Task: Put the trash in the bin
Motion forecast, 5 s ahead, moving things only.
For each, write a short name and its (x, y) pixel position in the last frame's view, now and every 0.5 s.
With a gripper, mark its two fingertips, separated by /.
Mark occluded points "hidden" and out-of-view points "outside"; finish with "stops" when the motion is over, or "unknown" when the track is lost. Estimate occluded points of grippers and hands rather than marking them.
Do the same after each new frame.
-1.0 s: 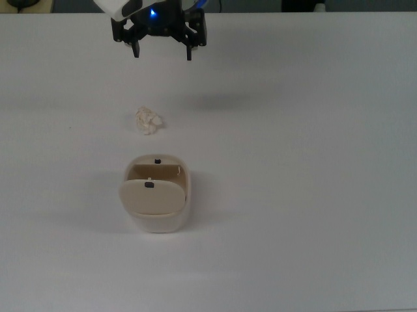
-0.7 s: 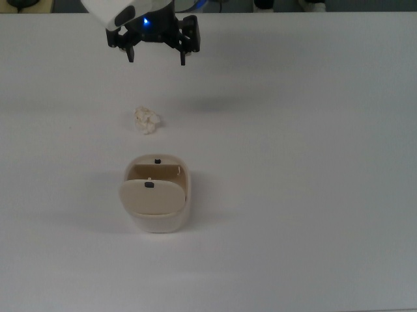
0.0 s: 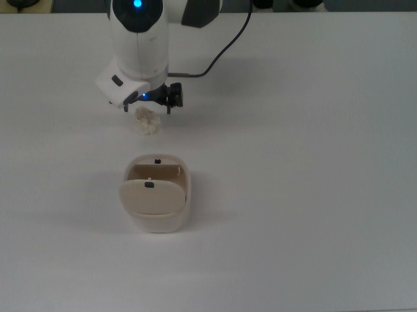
crumpled white paper ball: (147, 120) (141, 121) (140, 120) (131, 122) (132, 142) hidden hidden hidden hidden hidden hidden
gripper: (130, 107)/(168, 109) (121, 118)/(157, 120) (129, 124)/(153, 124) (126, 125)/(145, 126) (116, 147)/(140, 149) (137, 184)/(167, 186) (129, 167)/(174, 171) (125, 99)/(171, 105) (125, 48)/(174, 54) (122, 15)/(173, 21) (124, 19)/(174, 24)

